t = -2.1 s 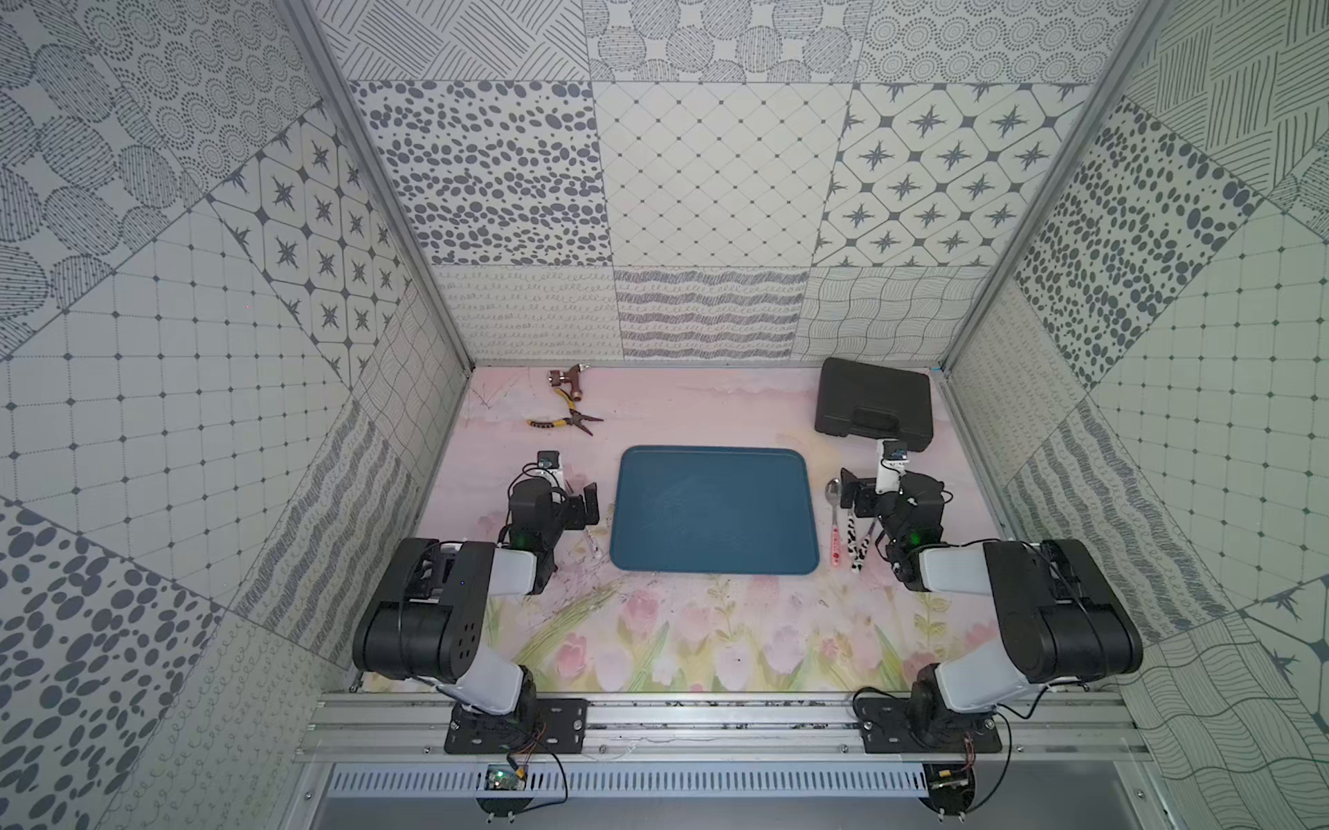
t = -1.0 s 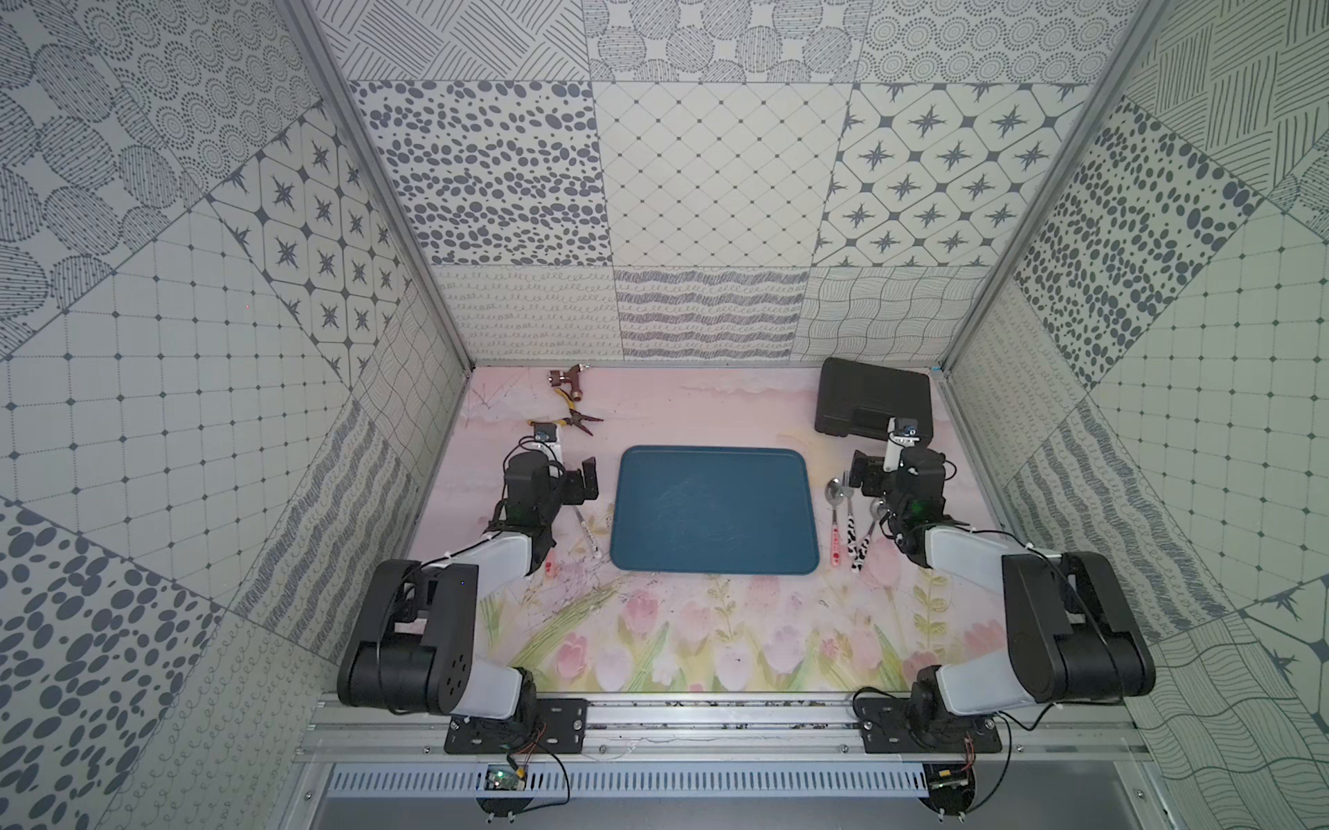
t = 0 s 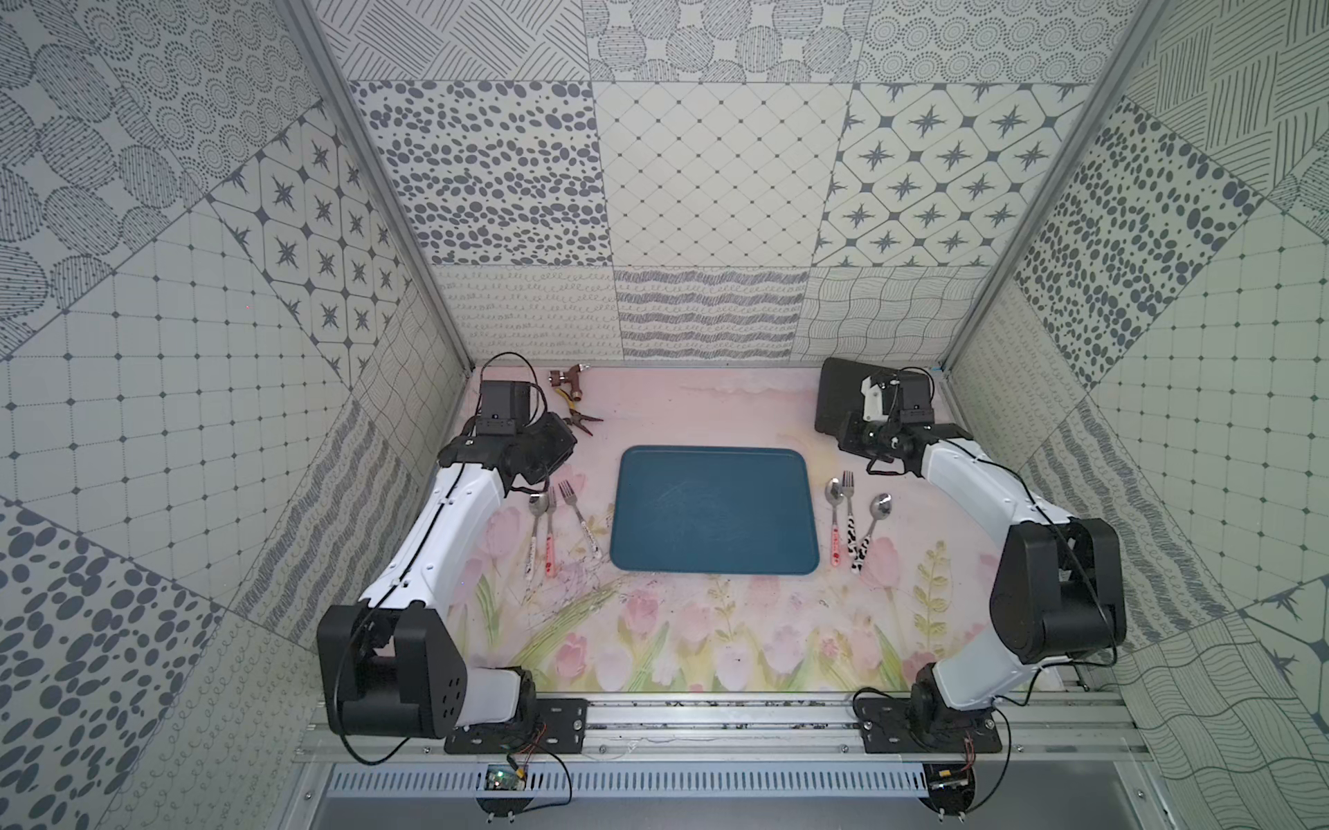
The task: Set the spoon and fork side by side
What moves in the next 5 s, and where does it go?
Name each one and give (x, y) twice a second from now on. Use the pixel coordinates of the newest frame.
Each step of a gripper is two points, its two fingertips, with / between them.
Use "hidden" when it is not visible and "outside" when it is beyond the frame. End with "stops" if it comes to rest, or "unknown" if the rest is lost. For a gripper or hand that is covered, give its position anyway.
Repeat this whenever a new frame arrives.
white-handled fork: (581, 521) (581, 521) (581, 521) (581, 521) (581, 521) (581, 521) (583, 521) (605, 507) (629, 496) (637, 506) (641, 513)
left gripper: (544, 430)/(571, 425) (590, 477)/(621, 456) (588, 531)/(613, 519) (579, 543)/(602, 532) (579, 540)/(598, 531) (581, 534)/(595, 528) (583, 532)/(592, 527) (603, 516)/(613, 514) (624, 502)/(635, 502) (631, 514)/(642, 514) (635, 521)/(646, 521)
right gripper: (841, 427)/(868, 432) (816, 438)/(845, 442) stops

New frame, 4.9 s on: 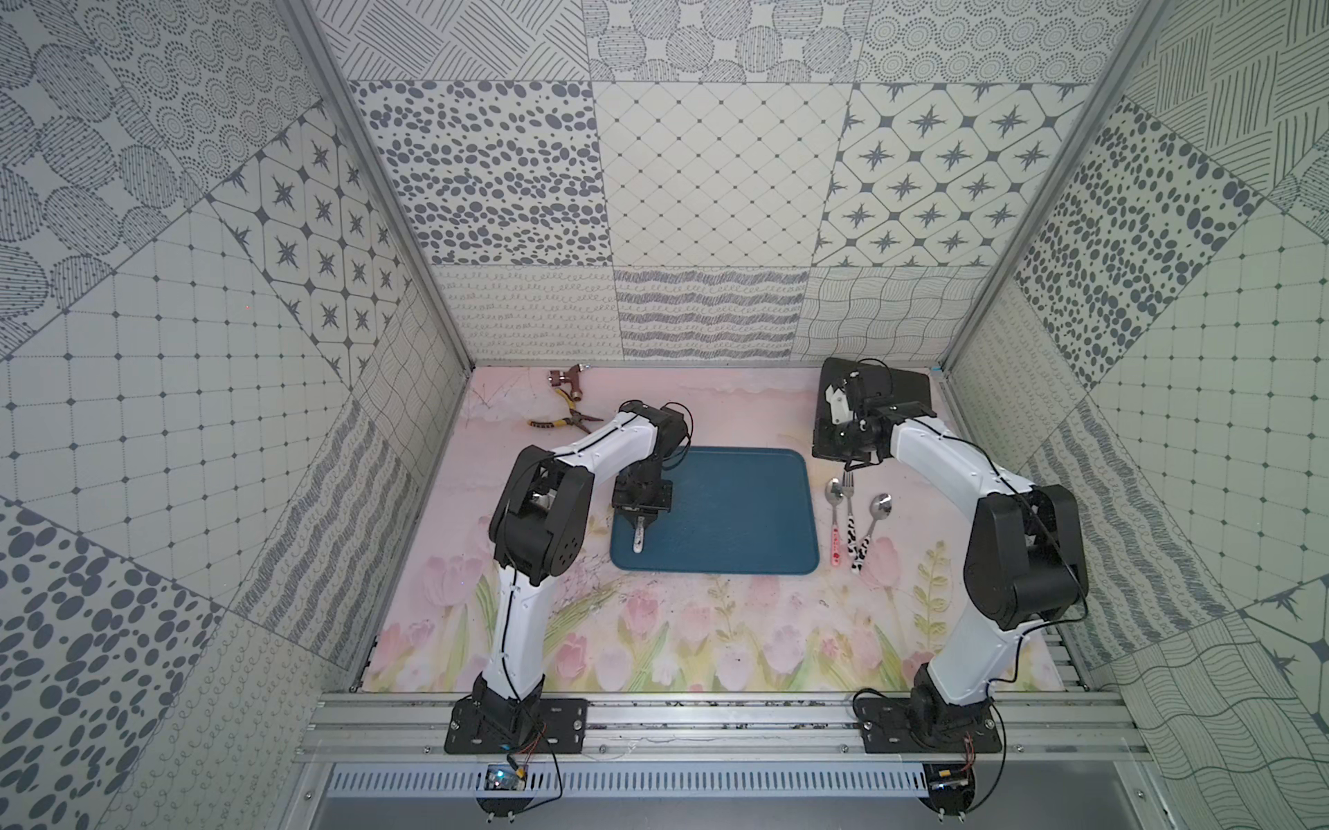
left gripper: (635, 521)/(646, 521) (635, 521)/(646, 521) (629, 521)/(654, 521) (602, 492)/(638, 488) (547, 530)/(584, 525) (519, 551)/(551, 544) (518, 557)/(544, 548) (524, 559)/(546, 551) (527, 559)/(547, 552) (535, 552)/(552, 545) (543, 550)/(554, 543)

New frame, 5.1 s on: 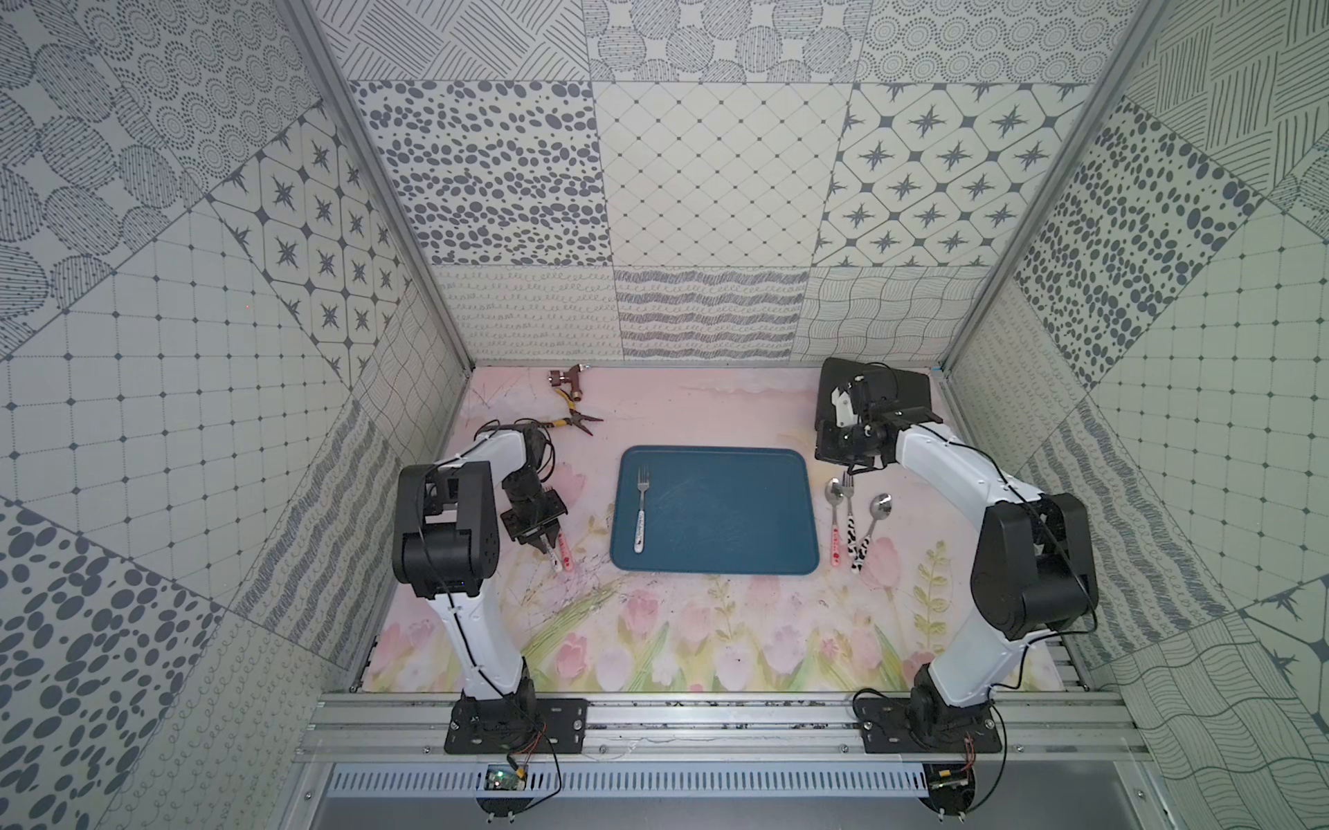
white-handled spoon: (542, 529) (537, 512) (601, 490) (632, 492) (645, 501) (658, 511) stops
left gripper: (544, 550)/(554, 544) (539, 531)/(549, 526) (599, 504)/(610, 501) (630, 505)/(640, 504) (642, 514)/(652, 514) (654, 523)/(664, 525) (656, 525)/(667, 527) (654, 523)/(669, 525) (654, 522)/(672, 524) (652, 515)/(677, 519) (642, 472)/(673, 474)
right gripper: (818, 450)/(847, 454) (816, 450)/(845, 454) (818, 452)/(847, 456) (819, 453)/(848, 457) (821, 454)/(850, 458) (822, 454)/(851, 458) (822, 454)/(851, 459) (822, 454)/(851, 459) (823, 455)/(852, 459) (826, 456)/(855, 461) (836, 484)/(867, 492)

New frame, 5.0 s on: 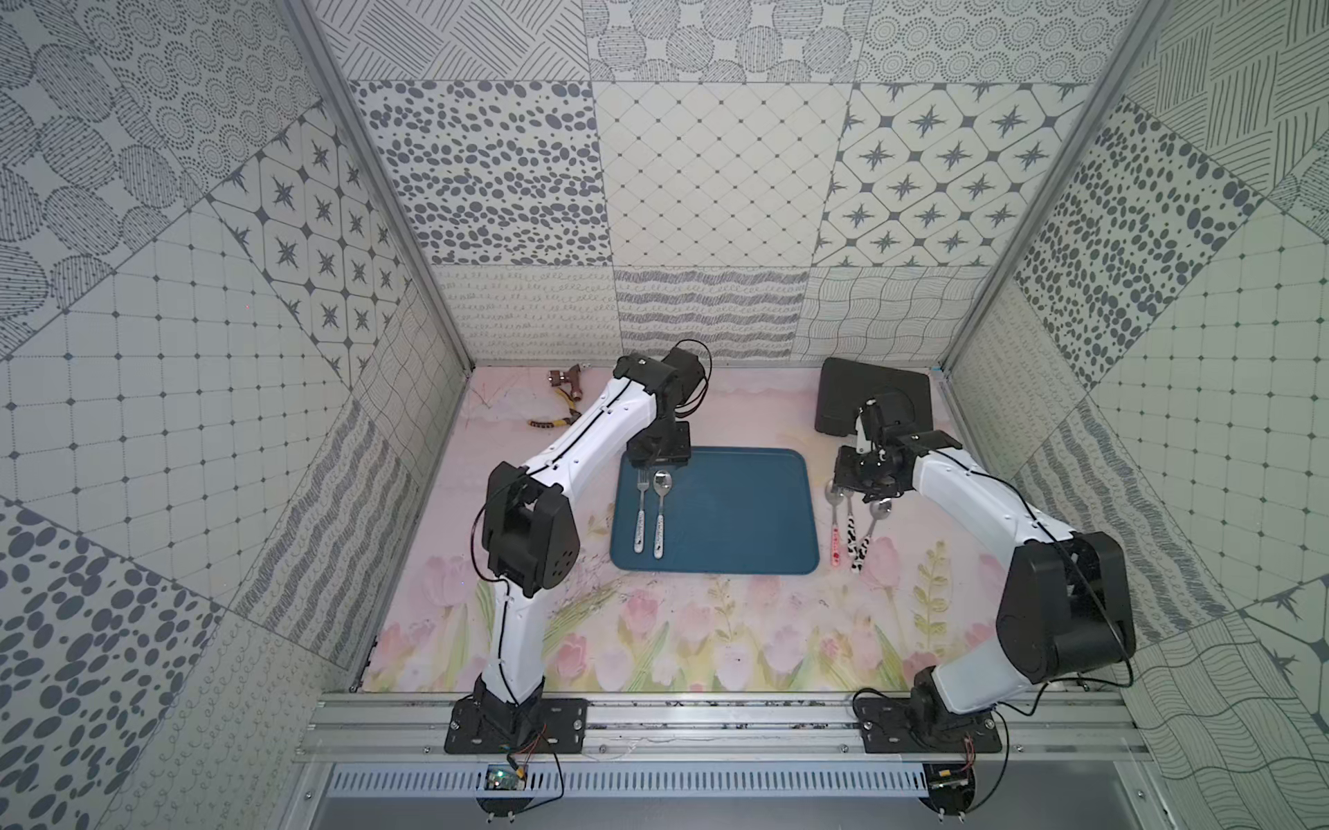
cow-patterned fork: (849, 513) (849, 513) (849, 513) (850, 513) (854, 507) (833, 491) (751, 490) (716, 502) (705, 510) stops
left gripper: (642, 469)/(673, 471) (625, 471)/(658, 471) (625, 471)/(658, 471) (627, 473)/(660, 473) (627, 473)/(660, 473) (621, 474)/(655, 473) (599, 478)/(635, 474) (596, 489)/(631, 483) stops
right gripper: (837, 486)/(868, 494) (837, 510)/(868, 519) (839, 515)/(866, 521) (843, 519)/(862, 523) (848, 515)/(858, 517) (827, 500)/(837, 501) (744, 498)/(755, 498) (710, 510)/(720, 510) (700, 518)/(710, 518) (700, 521)/(710, 521) (701, 518)/(726, 520)

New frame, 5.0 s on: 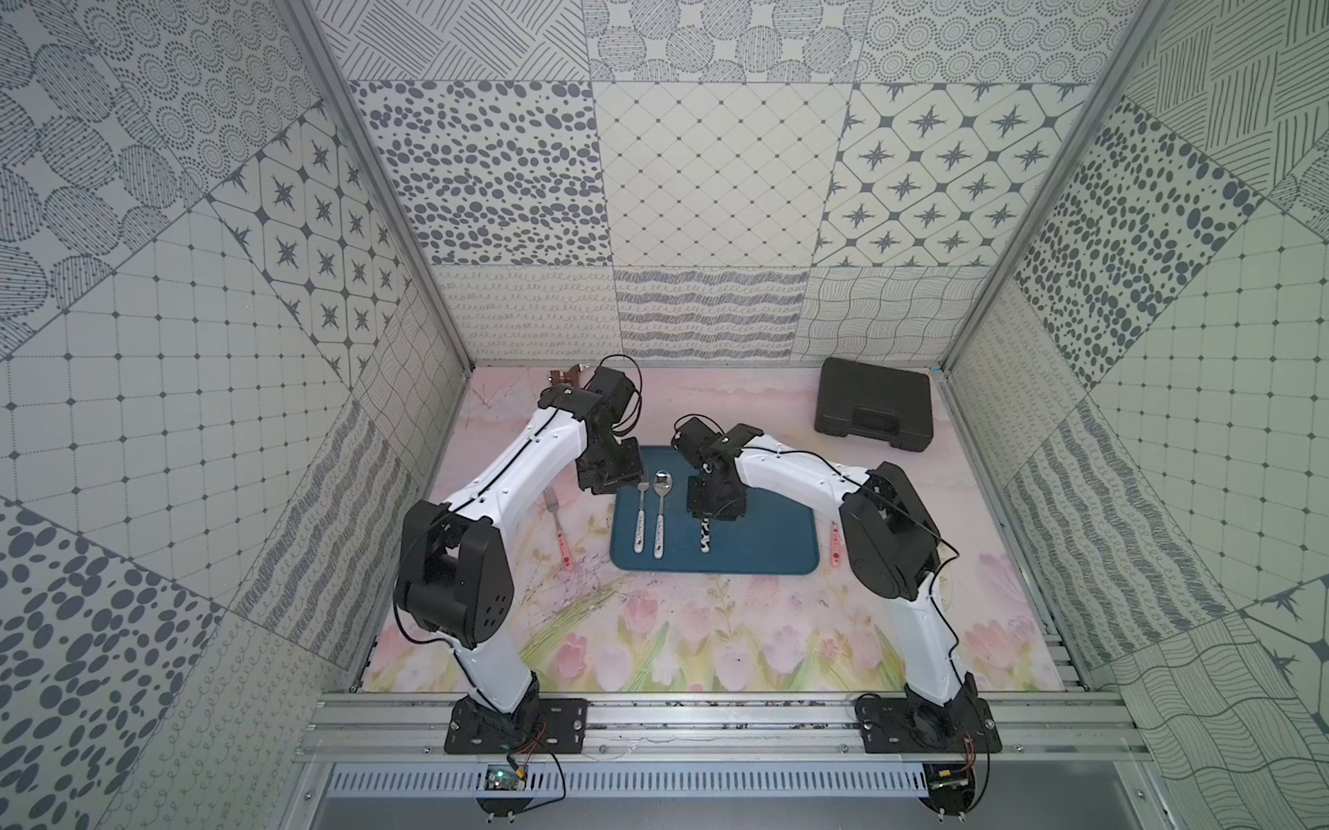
pink-handled spoon: (835, 519) (835, 519) (835, 519) (835, 519) (831, 519) (825, 508) (789, 500) (739, 495) (721, 499) stops
right gripper: (694, 517)/(718, 519) (806, 532)/(836, 541) (827, 529)/(856, 539) (824, 525)/(849, 531) (824, 531)/(835, 533) (817, 519)/(827, 521) (781, 510)/(791, 511) (733, 505)/(743, 505) (717, 512)/(728, 512) (719, 517)/(732, 517) (712, 519)/(737, 519)

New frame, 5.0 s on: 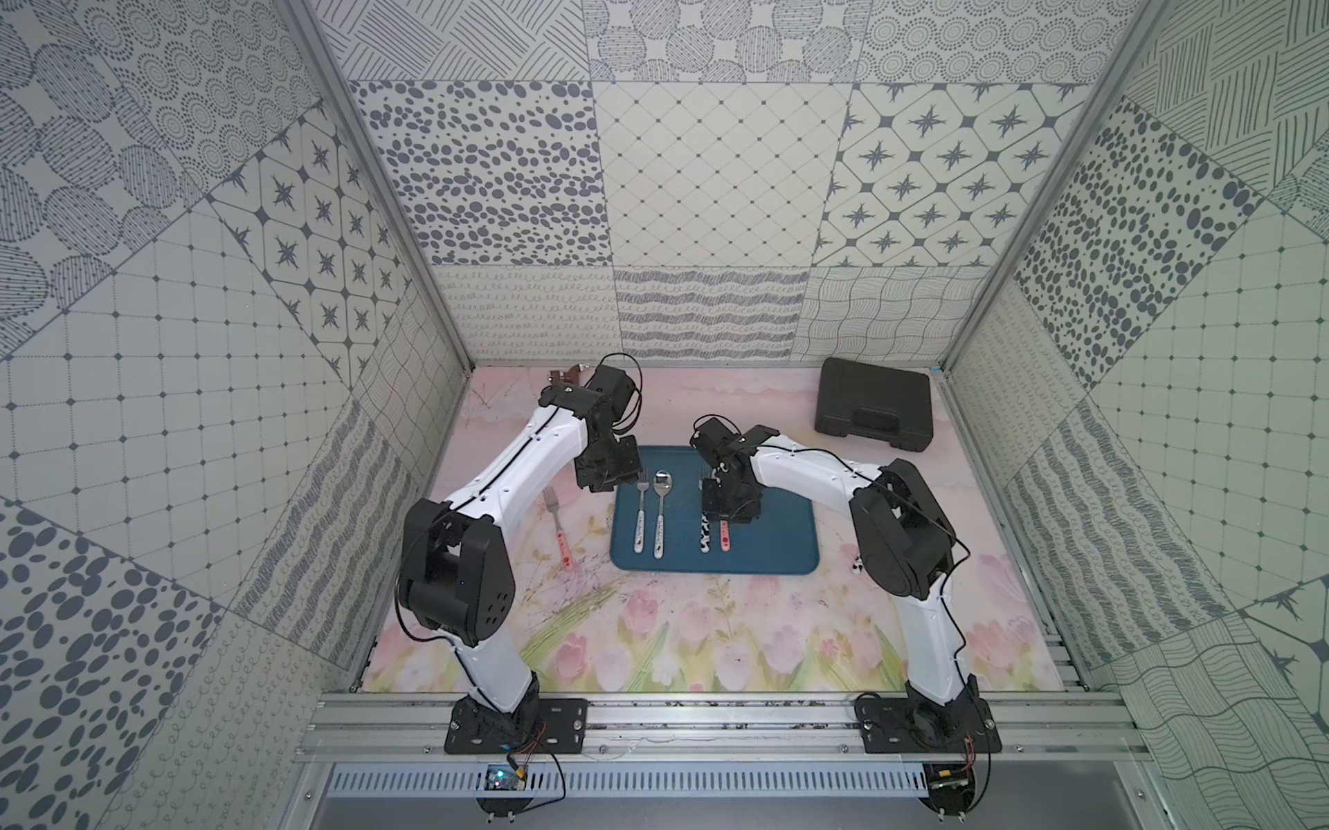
pink-handled fork: (559, 529) (559, 529) (559, 529) (559, 529) (559, 529) (559, 529) (558, 528) (557, 525) (565, 506) (641, 475) (739, 477)
left gripper: (594, 490)/(629, 483) (592, 490)/(627, 483) (573, 529)/(606, 519) (552, 552)/(584, 539) (546, 539)/(573, 531) (548, 556)/(573, 548) (555, 549)/(568, 544) (557, 544)/(567, 542) (563, 525)/(573, 523) (637, 492)/(648, 490) (735, 490)/(745, 490)
right gripper: (712, 519)/(737, 519) (723, 496)/(754, 500) (785, 486)/(816, 494) (797, 488)/(828, 496) (795, 486)/(827, 494) (795, 486)/(827, 494) (798, 485)/(829, 493) (802, 483)/(833, 492) (802, 483)/(833, 492) (833, 483)/(864, 492) (853, 486)/(885, 496)

